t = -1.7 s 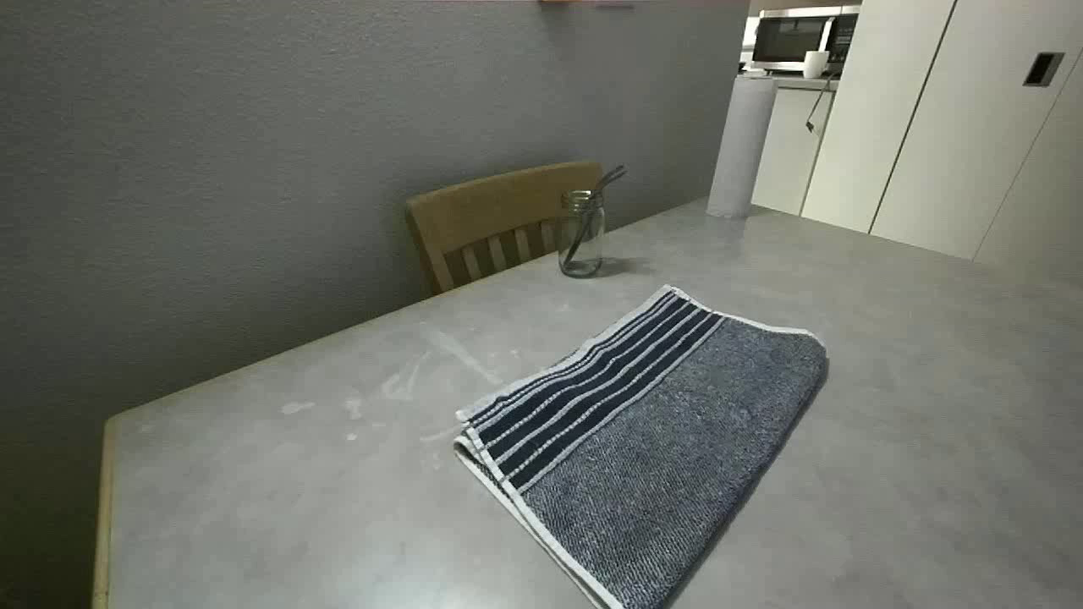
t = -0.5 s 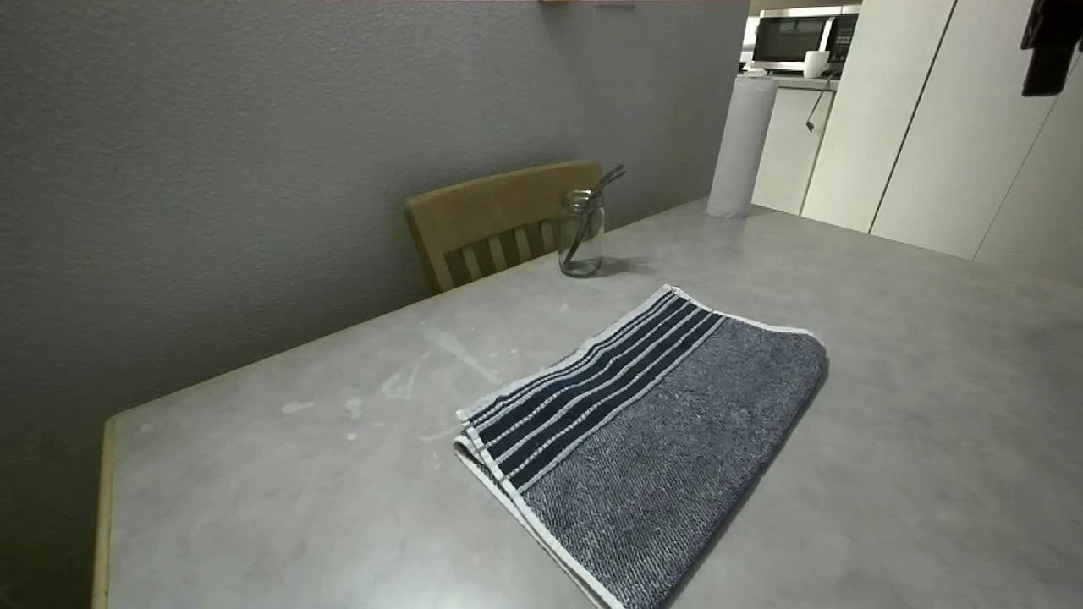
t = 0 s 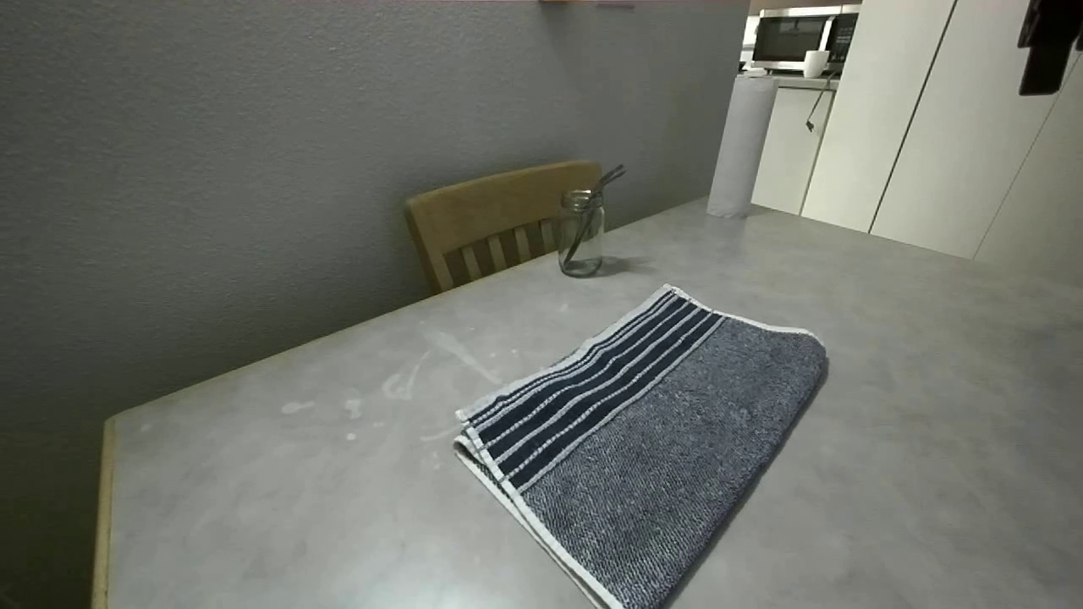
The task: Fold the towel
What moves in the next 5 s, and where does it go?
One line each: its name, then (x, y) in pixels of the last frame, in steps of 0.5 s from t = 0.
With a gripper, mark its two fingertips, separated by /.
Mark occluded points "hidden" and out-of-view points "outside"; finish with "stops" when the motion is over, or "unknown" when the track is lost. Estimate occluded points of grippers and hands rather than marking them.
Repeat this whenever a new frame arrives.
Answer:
gripper: (1034, 92)/outside (917, 164)/(973, 142) (899, 172)/(951, 153) (862, 198)/(915, 186) (777, 259)/(808, 272) (768, 250)/(777, 265) (665, 321)/(604, 361) (646, 341)/(581, 383) (600, 384)/(518, 438) (572, 427)/(488, 487) (608, 454)/(535, 524)

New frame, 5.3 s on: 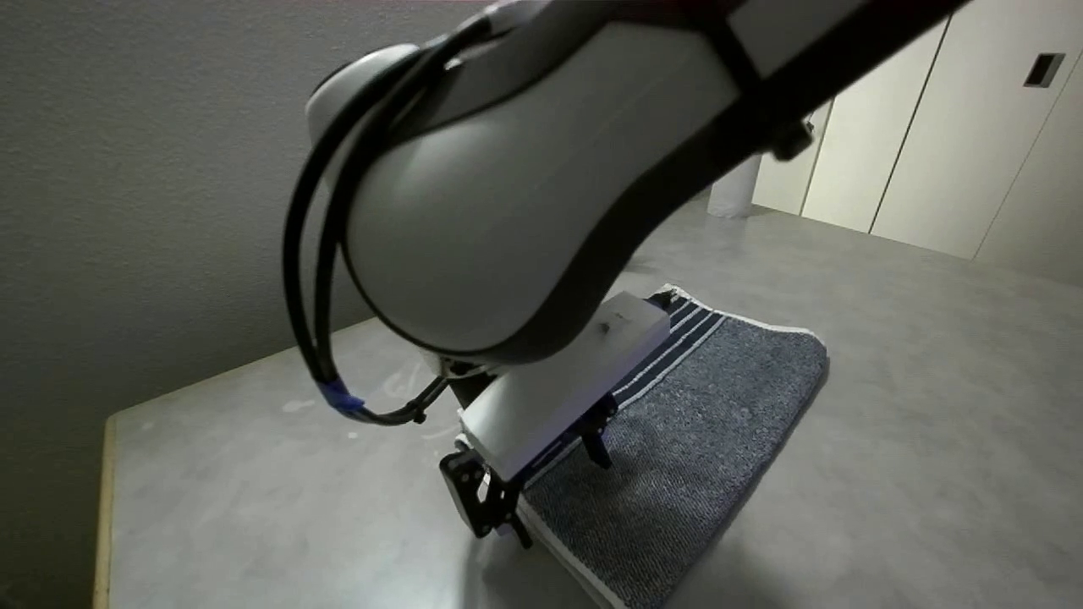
blue striped towel: (652, 431) (652, 431) (652, 431) (652, 431) (652, 431) (652, 431) (652, 431) (652, 430) (643, 428) (620, 427) (633, 418)
gripper: (596, 464)/(526, 536) (589, 437)/(523, 503) (596, 433)/(531, 500) (578, 434)/(511, 501) (578, 451)/(515, 522) (588, 446)/(528, 519) (588, 454)/(541, 514) (564, 487)/(548, 507) (524, 472)/(521, 476) (501, 442)/(497, 446) (551, 418)/(548, 421)

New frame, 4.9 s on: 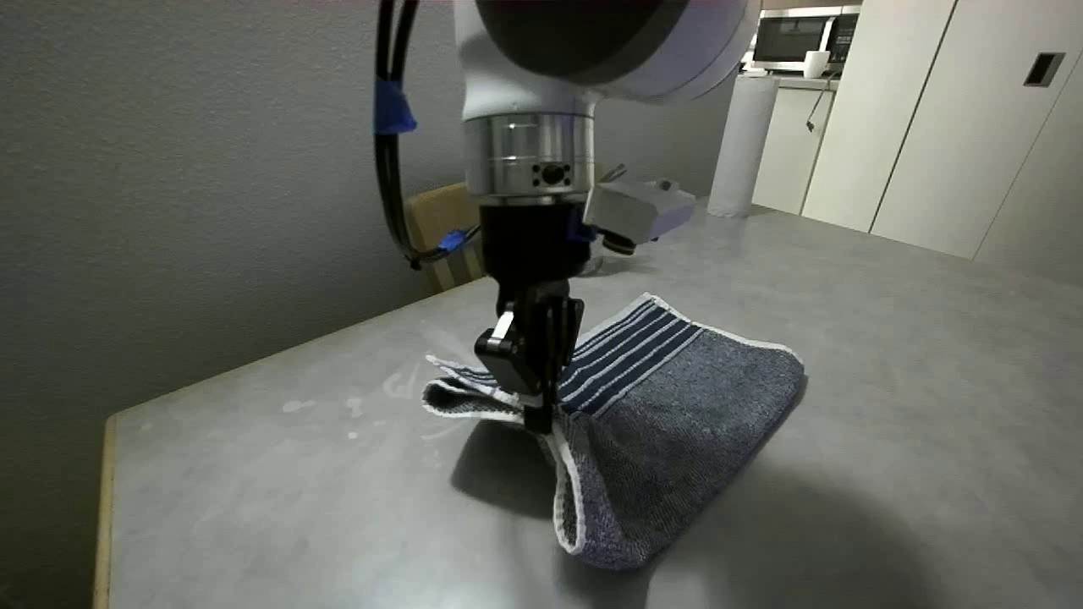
blue striped towel: (630, 420) (657, 408) (660, 389) (664, 378) (668, 367) (681, 355) (700, 344) (713, 349) (722, 364) (729, 372) (726, 356)
gripper: (541, 423)/(539, 426) (606, 379)/(604, 381) (638, 332)/(637, 334) (659, 307)/(657, 309) (681, 302)/(679, 304) (693, 287)/(692, 289) (715, 275)/(715, 276) (738, 274)/(740, 275) (759, 342)/(761, 343) (767, 324)/(769, 325) (754, 285)/(756, 286)

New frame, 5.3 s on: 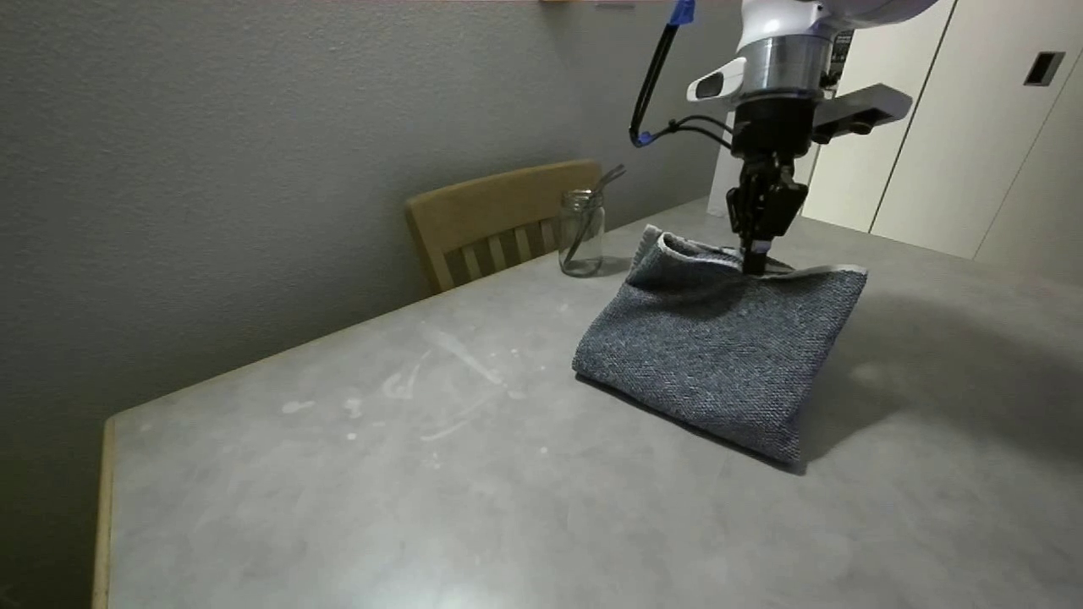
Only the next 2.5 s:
blue striped towel: (724, 345) (732, 343) (734, 357) (733, 365) stops
gripper: (750, 274)/(752, 275) (757, 277)/(759, 277) (780, 287)/(788, 287) (773, 282)/(815, 278) (768, 267)/(830, 259) (802, 244)/(851, 240)

